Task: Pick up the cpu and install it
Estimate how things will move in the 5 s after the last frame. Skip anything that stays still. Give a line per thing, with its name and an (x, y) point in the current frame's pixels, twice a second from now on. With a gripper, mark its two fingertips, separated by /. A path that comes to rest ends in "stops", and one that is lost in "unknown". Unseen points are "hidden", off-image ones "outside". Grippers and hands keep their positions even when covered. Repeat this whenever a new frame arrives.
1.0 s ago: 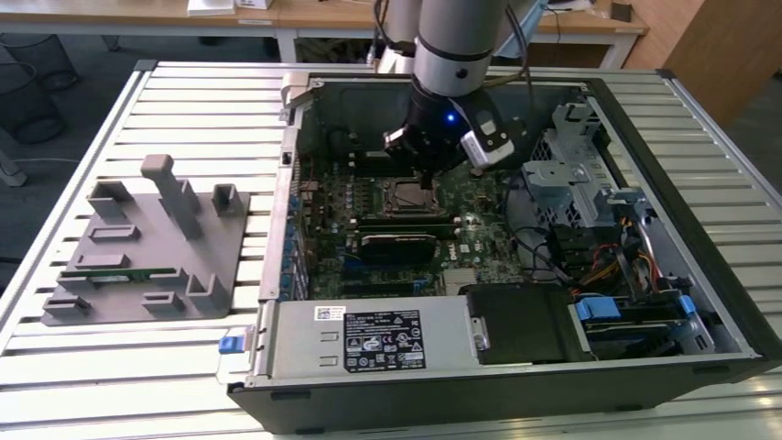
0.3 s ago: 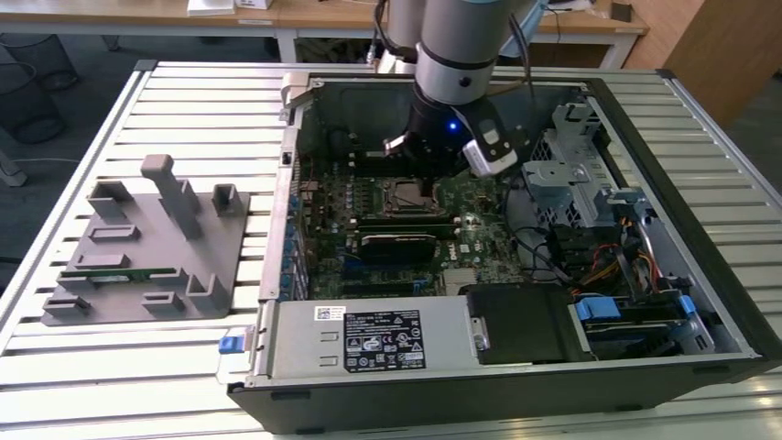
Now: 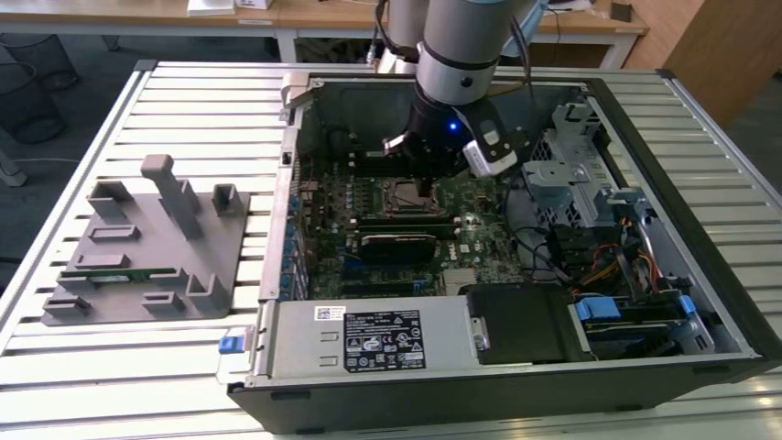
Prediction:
metal CPU socket lever: (425, 204) (425, 204) (423, 204) (419, 204) (418, 205) (416, 206) (414, 207) stops
gripper: (422, 198)/(421, 198) (422, 203)/(422, 203) (417, 206)/(416, 206) (410, 207)/(410, 207) (408, 209)/(407, 209) (406, 211)/(406, 211) (406, 213)/(405, 213) (399, 216)/(398, 216) (394, 215)/(393, 215) stops

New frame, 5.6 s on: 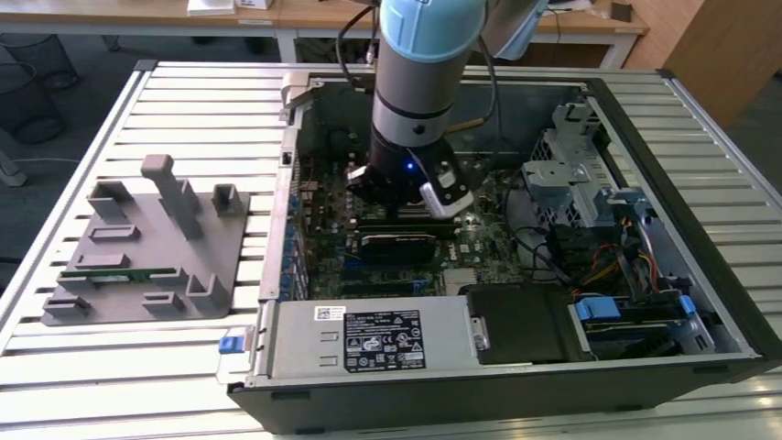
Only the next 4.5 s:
gripper: (390, 220)/(390, 220) (389, 220)/(388, 220) (386, 219)/(386, 219) (385, 218)/(384, 218) (382, 218)/(382, 218) (380, 216)/(380, 216) (380, 215)/(380, 215) (380, 216)/(380, 216) (380, 212)/(380, 212) (380, 206)/(380, 206)

